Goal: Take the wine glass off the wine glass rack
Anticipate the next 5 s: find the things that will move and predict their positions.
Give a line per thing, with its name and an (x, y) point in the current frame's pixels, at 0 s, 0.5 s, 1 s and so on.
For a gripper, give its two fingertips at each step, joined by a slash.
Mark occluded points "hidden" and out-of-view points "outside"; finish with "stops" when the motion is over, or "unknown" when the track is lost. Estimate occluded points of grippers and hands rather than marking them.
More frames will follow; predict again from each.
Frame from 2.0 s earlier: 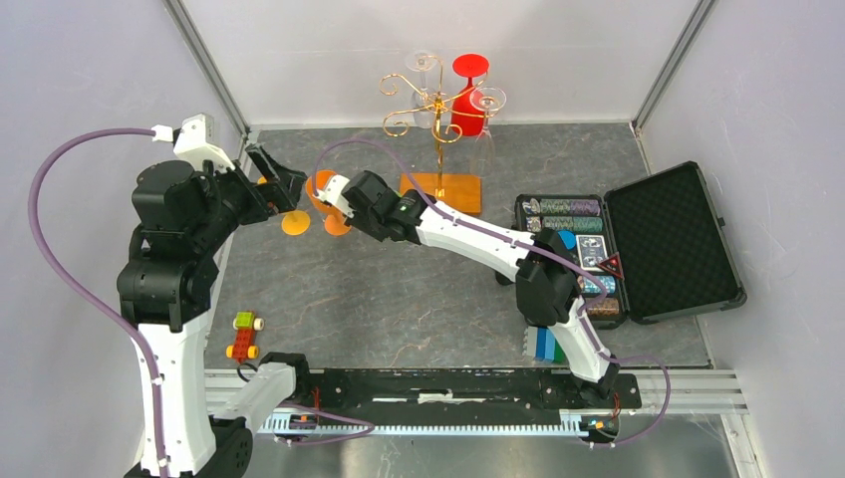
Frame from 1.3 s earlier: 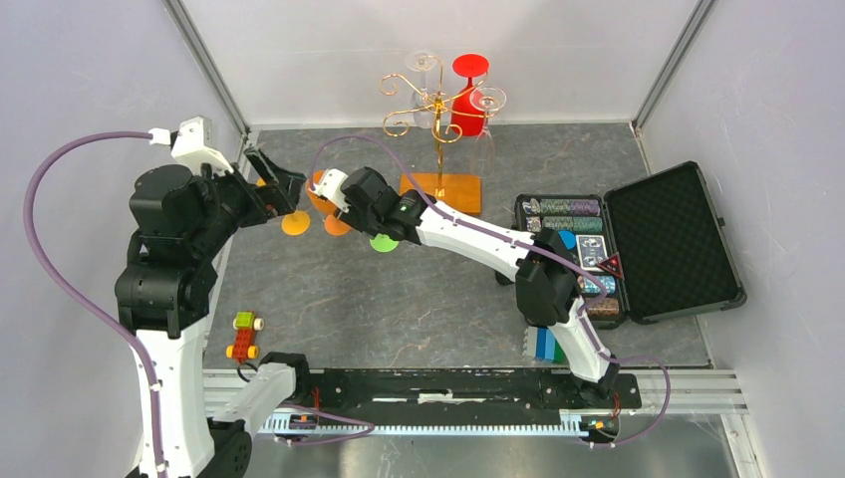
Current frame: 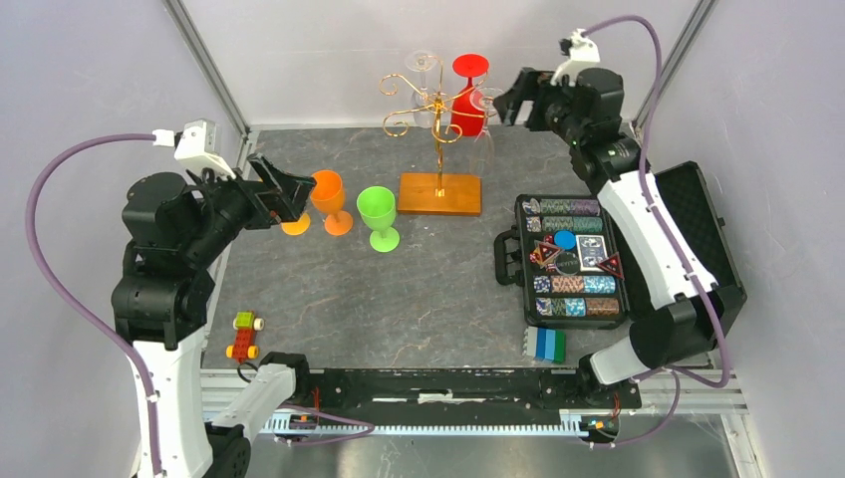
clear champagne flute: (485, 133) (485, 133) (485, 133) (485, 133) (484, 133) (486, 130) (492, 126) (485, 125) (471, 124) (486, 144) (502, 165)
robot's left gripper: (273, 183)/(313, 178) (272, 183)/(312, 176) (270, 181)/(310, 174) (272, 182)/(311, 174) (272, 182)/(311, 174) (271, 181)/(310, 174) (271, 181)/(310, 174) (270, 181)/(310, 174) (270, 182)/(309, 174) (271, 182)/(310, 174) (296, 182)/(331, 182)
robot's right gripper: (496, 101)/(531, 101) (517, 105)/(531, 119) (516, 85)/(523, 97) (497, 77)/(504, 88) (493, 88)/(498, 95) (496, 90)/(496, 90) (499, 88)/(499, 88) (493, 92)/(493, 92) (479, 86)/(479, 86) (493, 74)/(493, 74) (532, 97)/(532, 97)

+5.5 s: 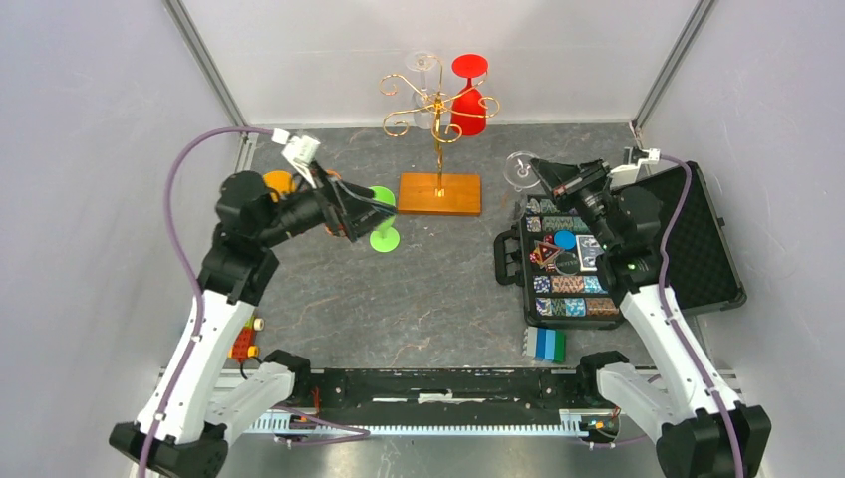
clear champagne flute: (520, 189) (511, 211) (509, 214) (508, 215) (508, 215) (499, 204) (477, 180) (465, 169) (467, 163) stops
robot's left gripper: (375, 194)/(395, 208) (462, 213)/(470, 254) (495, 197)/(498, 221) (514, 203)/(514, 230) (517, 218)/(517, 218) (514, 213)/(514, 213) (476, 149)/(476, 149) (453, 128)/(453, 128) (446, 122)/(446, 122) (443, 133)/(443, 133) (438, 134)/(439, 153)
robot's right gripper: (532, 161)/(532, 161) (521, 188)/(521, 188) (519, 191)/(519, 191) (518, 193)/(518, 193) (518, 194)/(518, 194) (526, 190)/(524, 200) (528, 209)/(529, 215) (524, 213)/(514, 203) (516, 204)/(506, 196) (505, 195)/(504, 194) (506, 194)/(506, 194)

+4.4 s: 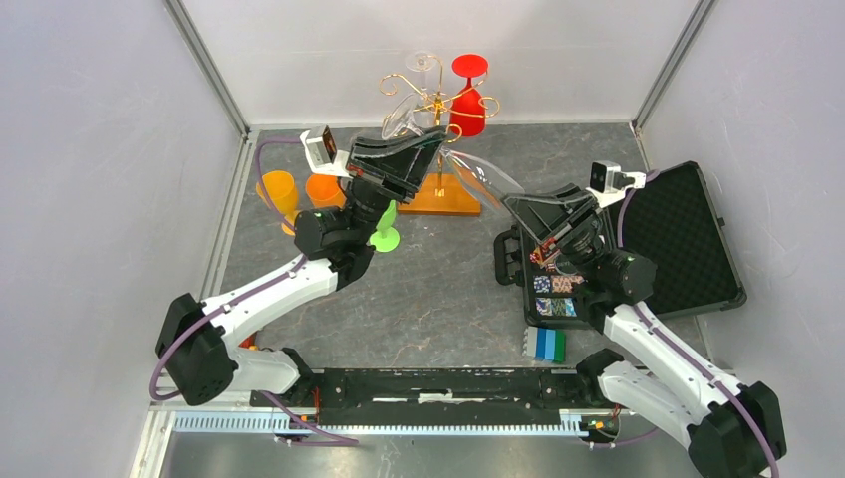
clear champagne flute: (467, 166) (468, 163) (471, 152) (476, 172) (468, 214) (439, 219) (429, 218) (423, 219) stops
robot's left gripper: (444, 132)/(444, 132) (439, 132)/(440, 149) (412, 168)/(426, 184) (345, 206)/(379, 209) (323, 213)/(364, 217) (300, 217)/(343, 221) (300, 217)/(343, 222) (302, 217)/(346, 223) (303, 217)/(346, 223) (308, 220)/(351, 227) (310, 220)/(353, 227)
robot's right gripper: (506, 195)/(504, 193) (507, 195)/(507, 195) (507, 176)/(507, 176) (497, 193)/(497, 193) (489, 228)/(489, 228) (439, 231)/(439, 231) (433, 231)/(433, 231) (429, 230)/(430, 229) (422, 221)/(429, 213) (419, 209)/(431, 195) (446, 138)/(481, 114)

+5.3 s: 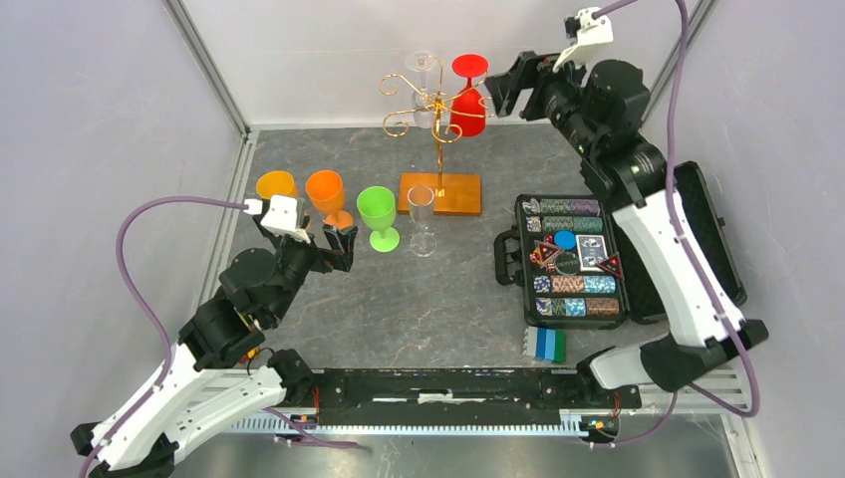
robot's right gripper: (492, 77)/(530, 72) (501, 65)/(509, 73) (492, 51)/(496, 57) (486, 55)/(490, 60) (488, 56)/(493, 62) (489, 56)/(494, 63) (487, 57)/(493, 65) (485, 62)/(488, 66) (486, 63)/(488, 65) (481, 53)/(486, 57) (476, 58)/(481, 63)

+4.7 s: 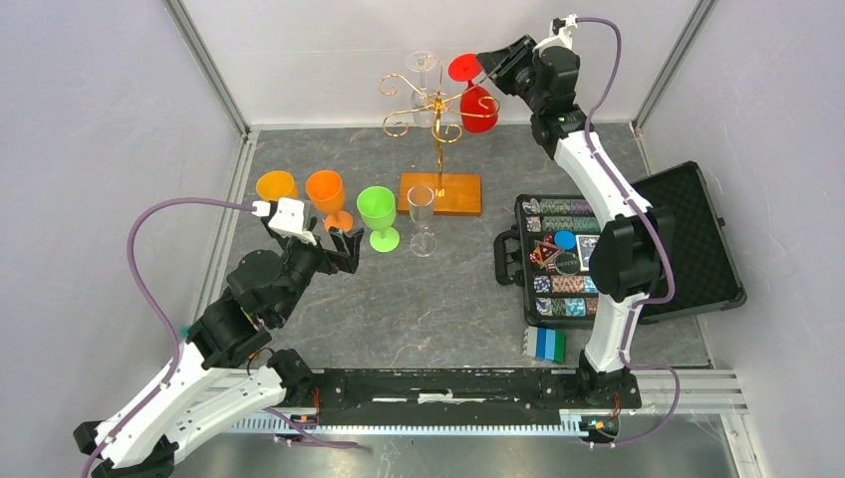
red wine glass: (474, 95) (474, 95) (471, 90) (480, 91) (485, 89) (491, 86) (495, 99) (478, 89) (470, 76) (494, 54) (520, 40)
robot's left gripper: (319, 218)/(361, 227) (319, 218)/(361, 227) (319, 219)/(361, 227) (319, 219)/(360, 227) (317, 219)/(359, 227) (316, 219)/(358, 228) (317, 219)/(358, 228) (317, 219)/(358, 228) (317, 219)/(358, 228) (318, 219)/(360, 228) (368, 215)/(401, 225)
robot's right gripper: (479, 56)/(484, 61) (477, 59)/(479, 63) (478, 62)/(478, 62) (494, 65)/(494, 65) (500, 62)/(500, 62) (503, 57)/(503, 57) (505, 70)/(505, 70) (480, 67)/(480, 67) (475, 52)/(475, 52) (495, 21)/(495, 21) (541, 30)/(541, 30)

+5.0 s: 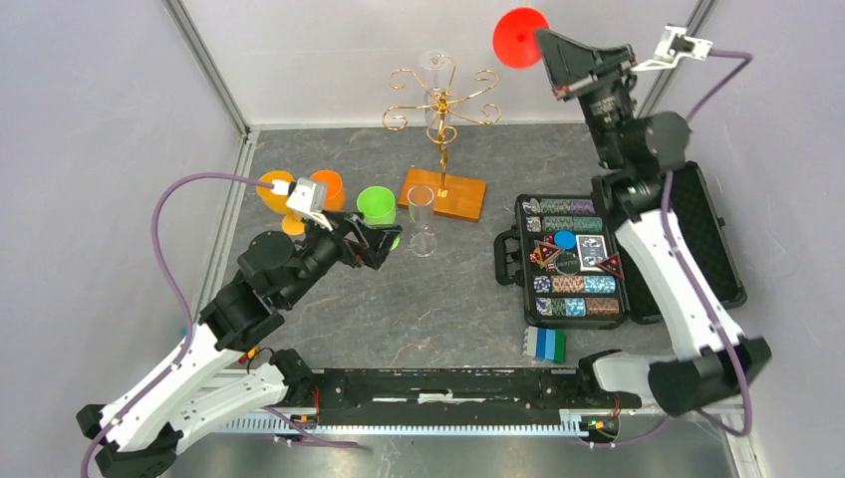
red wine glass: (520, 41) (505, 155) (490, 182) (484, 189) (476, 195) (466, 195) (455, 195) (450, 223) (459, 244) stops
robot's left gripper: (367, 215)/(400, 225) (432, 192)/(439, 190) (445, 190)/(438, 177) (449, 189)/(442, 176) (447, 186)/(440, 181) (435, 200)/(435, 200) (432, 198)/(432, 198) (451, 240)/(451, 240) (460, 259)/(460, 259) (473, 248)/(473, 248) (471, 228)/(491, 242)
robot's right gripper: (541, 29)/(541, 29) (531, 144)/(531, 144) (532, 172)/(532, 172) (535, 178)/(535, 178) (532, 183)/(532, 183) (529, 189)/(529, 189) (519, 192)/(508, 198) (542, 209)/(557, 222) (557, 230)/(579, 244) (555, 237)/(578, 251) (555, 239)/(579, 253)

